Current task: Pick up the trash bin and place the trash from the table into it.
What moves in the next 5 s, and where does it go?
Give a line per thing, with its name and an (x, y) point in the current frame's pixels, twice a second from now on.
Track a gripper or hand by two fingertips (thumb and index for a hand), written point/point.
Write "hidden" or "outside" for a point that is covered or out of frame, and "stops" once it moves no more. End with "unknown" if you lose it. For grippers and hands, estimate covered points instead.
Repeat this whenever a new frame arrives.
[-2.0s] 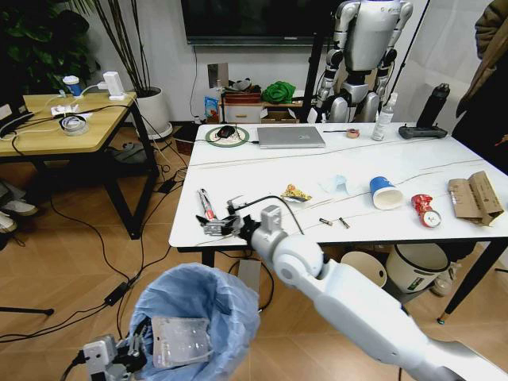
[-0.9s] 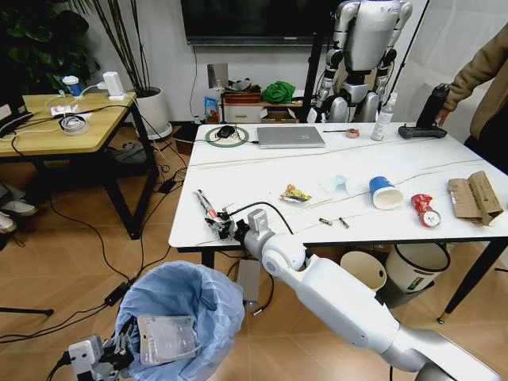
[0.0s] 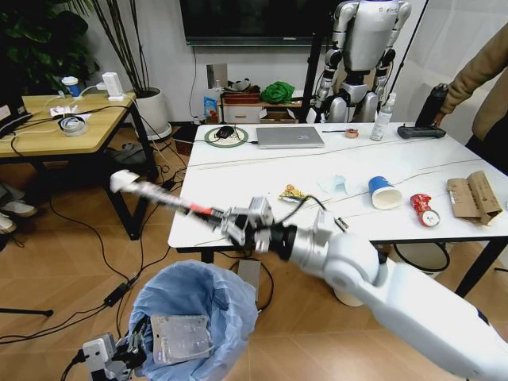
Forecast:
trash bin with blue liner: (193, 323) (189, 322) (184, 321) (179, 324) (175, 330) (174, 328) (176, 326) (187, 322) stops
toothpaste tube with white cap: (165, 197) (157, 222) (148, 248) (144, 270) (145, 275) (153, 294) (186, 342) (196, 338) (197, 337) stops
person's hand: (437, 126)/(432, 125) (438, 127)/(432, 125) (438, 127)/(432, 125) (438, 127)/(433, 125) (444, 129)/(438, 127) (467, 138)/(460, 134) outside outside outside outside outside
robot's left gripper: (145, 316)/(145, 316) (143, 313)/(144, 313) (134, 319)/(134, 319) (134, 327)/(134, 327) (126, 338)/(127, 338) (127, 336)/(127, 336) (127, 334)/(127, 334) (142, 322)/(142, 322) (141, 320)/(141, 320) stops
robot's right gripper: (198, 215)/(198, 215) (173, 262)/(172, 263) (176, 267)/(176, 267) (174, 283)/(174, 283) (174, 291)/(174, 291) (175, 294)/(171, 301) (182, 283)/(166, 311) (291, 169)/(265, 178) (319, 177)/(298, 182) (308, 192)/(288, 198) (300, 196)/(291, 199)

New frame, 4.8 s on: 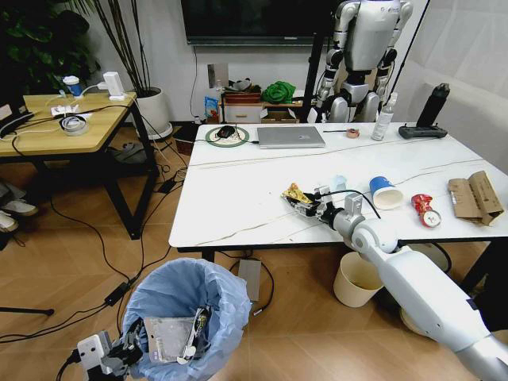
toothpaste tube with white cap: (194, 335) (194, 333) (194, 333) (193, 331) (194, 330) (196, 329) (198, 328) stops
yellow snack wrapper: (296, 194) (290, 194) (236, 191) (168, 265) (172, 291) (189, 294) (204, 296) (207, 296) stops
small black and gold battery: hidden hidden (344, 223) (344, 223) (344, 223) (344, 223) (344, 223) (344, 223) (344, 223) (301, 229) (259, 234)
robot's left gripper: (139, 319)/(139, 319) (138, 318)/(138, 318) (139, 318)/(139, 318) (137, 317)/(137, 317) (139, 317)/(139, 317) (142, 319)/(142, 319) (147, 312)/(147, 312) (148, 306)/(148, 306) (147, 306)/(147, 306) (146, 307)/(146, 307) (150, 310)/(150, 310)
robot's right gripper: (303, 195)/(290, 200) (296, 197)/(294, 198) (253, 186)/(253, 186) (161, 284)/(161, 284) (175, 270)/(168, 288) (214, 227)/(197, 258) (346, 180)/(323, 187) (353, 219)/(331, 229) (351, 221)/(336, 228) (345, 226)/(342, 227) (337, 206)/(337, 206)

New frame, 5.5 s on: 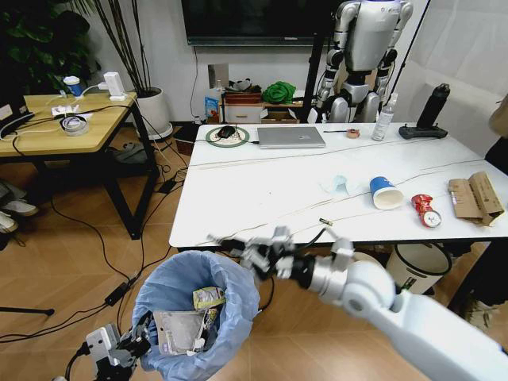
trash bin with blue liner: (195, 315) (198, 316) (202, 316) (203, 315) (202, 314) (205, 314) (211, 316) stops
toothpaste tube with white cap: (203, 329) (206, 329) (208, 330) (209, 329) (208, 327) (211, 327) (218, 329) (220, 328) (216, 327) stops
yellow snack wrapper: (209, 298) (212, 298) (214, 298) (216, 297) (215, 295) (218, 296) (224, 299) stops
small black and gold battery: (325, 221) (325, 221) (325, 221) (325, 221) (325, 221) (306, 221) (272, 221) (230, 239) (197, 266) hidden hidden
person's hand: outside outside (499, 138)/(494, 138) (475, 134)/(468, 133) (447, 128)/(440, 126) (441, 127)/(434, 125) stops
robot's left gripper: (149, 313)/(149, 312) (150, 311)/(150, 311) (155, 312)/(155, 312) (157, 308)/(157, 308) (155, 306)/(155, 306) (154, 306)/(154, 305) (170, 311)/(170, 311) (168, 311)/(168, 311) (162, 309)/(162, 309) stops
robot's right gripper: (222, 244)/(222, 244) (198, 272)/(198, 272) (226, 228)/(216, 241) (317, 208)/(298, 222) (328, 220)/(318, 227) (327, 226)/(327, 227) (298, 213)/(298, 213) (226, 253)/(226, 253) (193, 274)/(192, 277) (254, 202)/(242, 216) (357, 195)/(333, 204)

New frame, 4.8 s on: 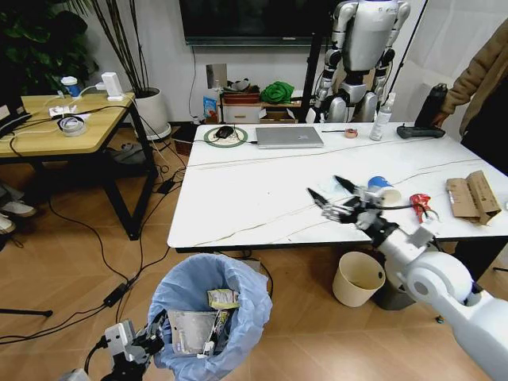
trash bin with blue liner: (210, 317) (213, 316) (217, 318) (219, 318) (220, 318) (222, 319) (223, 320) (224, 321) (219, 321) (215, 321) (214, 321)
toothpaste tube with white cap: (214, 331) (217, 329) (220, 331) (222, 332) (224, 331) (225, 334) (227, 336) (227, 338) (223, 337) (220, 337) (219, 336)
yellow snack wrapper: (223, 298) (226, 296) (230, 300) (232, 300) (233, 299) (235, 301) (236, 303) (236, 305) (232, 304) (228, 303) (227, 303)
blue paper cup: (385, 193) (385, 193) (385, 193) (381, 193) (369, 194) (351, 194) (329, 193) (311, 193) stops
light blue face mask: (334, 185) (334, 185) (334, 185) (331, 185) (320, 186) (303, 186) (281, 185) (265, 185) stops
crushed red soda can: (425, 210) (425, 210) (425, 210) (421, 211) (409, 211) (390, 211) (366, 211) (348, 210) stops
person's hand: (438, 127)/(432, 125) (441, 127)/(434, 125) (441, 127)/(434, 125) (438, 127)/(432, 125) (431, 128)/(425, 125) (419, 127)/(413, 125) (404, 127)/(398, 124) (393, 126)/(387, 124) stops
robot's left gripper: (164, 311)/(164, 310) (166, 306)/(166, 306) (174, 309)/(174, 309) (173, 307)/(173, 307) (175, 310)/(175, 310) (176, 310)/(176, 310) (176, 311)/(177, 310) (178, 313)/(178, 313) (171, 317)/(171, 317) stops
robot's right gripper: (333, 179)/(311, 191) (392, 214)/(366, 218) (417, 251)/(388, 250) (409, 258)/(381, 258) (409, 252)/(382, 253) (408, 252)/(381, 253) (408, 253)/(381, 253) (402, 236)/(372, 244) (355, 189)/(329, 201) (340, 190)/(317, 201) (333, 186)/(321, 191)

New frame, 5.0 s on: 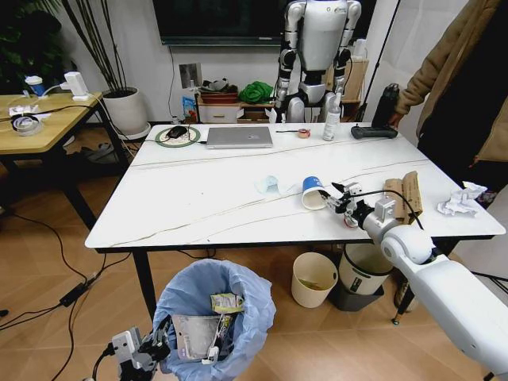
blue paper cup: (314, 193) (312, 193) (274, 199) (204, 291) (225, 308) (223, 309) (221, 308) (221, 307) (221, 306) (222, 305) (222, 302)
light blue face mask: (268, 185) (268, 185) (268, 185) (268, 185) (268, 185) (268, 185) (268, 185) (265, 184) (263, 182) (254, 188) (189, 269)
person's hand: (395, 127)/(388, 125) (419, 108)/(410, 110) (481, 29)/(475, 42) (500, 36)/(496, 47) outside outside outside (505, 17)/(500, 28) outside outside outside
robot's right gripper: (333, 186)/(321, 191) (330, 191)/(330, 191) (283, 196)/(283, 196) (226, 275)/(226, 275) (240, 259)/(236, 275) (286, 171)/(264, 180) (288, 181)/(265, 186) (277, 178)/(261, 181) (270, 180)/(269, 180) (258, 172)/(258, 172) (206, 268)/(206, 268)

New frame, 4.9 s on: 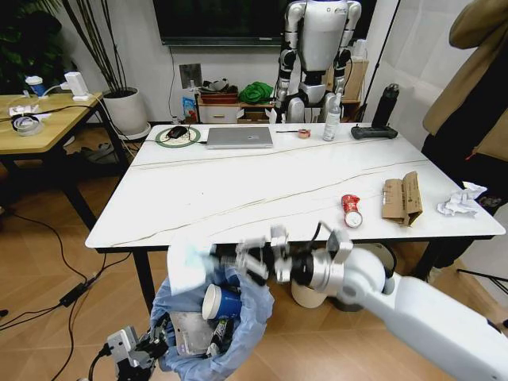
light blue face mask: (189, 266) (192, 289) (195, 307) (198, 309) (197, 308) (196, 307) (196, 306) (196, 306) (194, 305) (197, 312) (202, 321)
crushed red soda can: (351, 210) (351, 210) (351, 210) (351, 210) (351, 210) (351, 210) (332, 200) (284, 189) (228, 244) (210, 287) (216, 315)
robot's right gripper: (209, 250)/(209, 250) (212, 269)/(210, 282) (262, 195)/(248, 216) (354, 190)/(326, 195) (361, 213)/(333, 215) (359, 215)/(341, 216) (354, 212)/(341, 212) (290, 187)/(281, 195) (219, 264)/(216, 284) (226, 258)/(220, 291) (291, 183)/(273, 200)

